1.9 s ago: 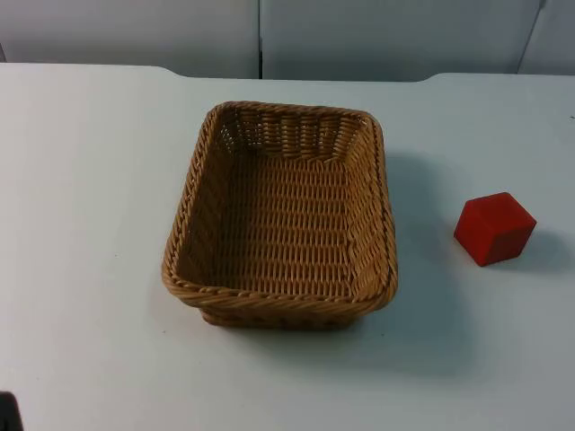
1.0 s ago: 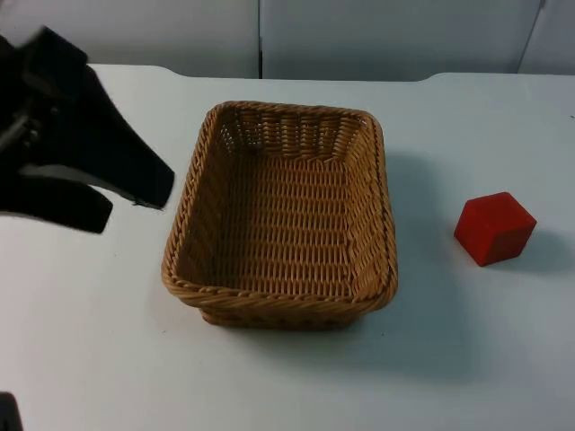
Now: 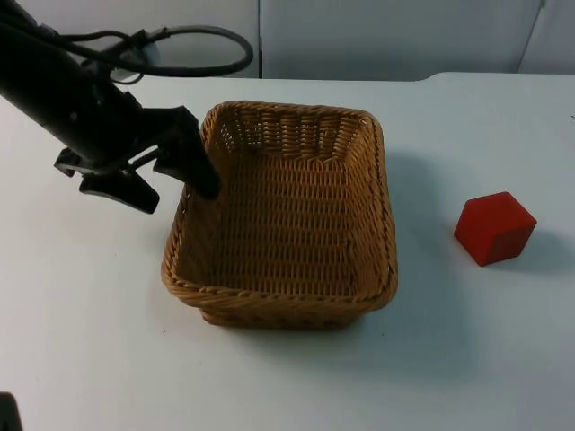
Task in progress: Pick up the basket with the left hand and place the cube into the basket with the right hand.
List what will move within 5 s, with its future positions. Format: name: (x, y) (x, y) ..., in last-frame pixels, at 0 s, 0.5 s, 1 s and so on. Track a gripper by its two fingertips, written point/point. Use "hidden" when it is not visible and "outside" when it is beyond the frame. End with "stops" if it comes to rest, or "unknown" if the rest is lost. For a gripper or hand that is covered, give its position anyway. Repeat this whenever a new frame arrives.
brown wicker basket: (283, 215) (275, 205) (270, 190) (268, 168) (266, 146) (263, 137) (260, 132) (259, 131) (258, 129) (257, 126) (255, 124)
left gripper: (214, 189)/(154, 205) (210, 191)/(174, 197) (206, 183)/(184, 184) (203, 161)/(181, 161) (199, 138)/(177, 138) (196, 130)/(174, 130) (194, 125)/(171, 126) (192, 124)/(170, 125) (191, 123)/(169, 124) stops

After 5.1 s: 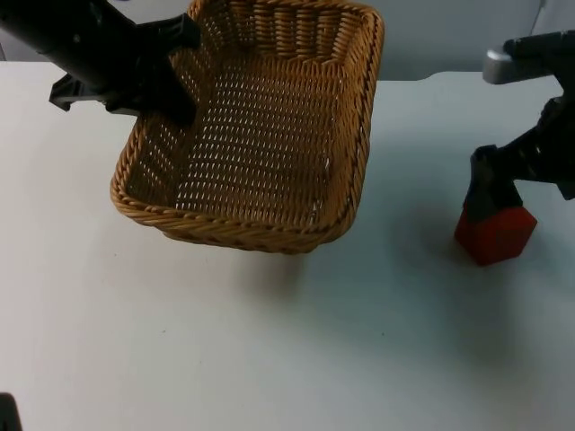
brown wicker basket: (255, 124) (255, 124) (255, 124) (255, 124) (254, 125) (253, 127) (253, 126) (255, 125) (260, 146) (268, 182) (276, 218)
red cube: (495, 229) (495, 229) hidden hidden hidden (214, 178) (216, 177) (220, 176) (225, 195) (232, 227) (239, 259)
left gripper: (189, 119)/(167, 120) (189, 119)/(167, 120) (189, 119)/(167, 120) (189, 119)/(167, 120) (188, 120)/(166, 121) (187, 121)/(165, 122) (188, 120)/(167, 122) (190, 119)/(168, 121) (185, 105)/(160, 106) (176, 81)/(146, 82) (166, 58)/(131, 57)
right gripper: (473, 217)/(567, 196) (459, 257)/(544, 236) outside outside outside outside outside outside outside outside outside

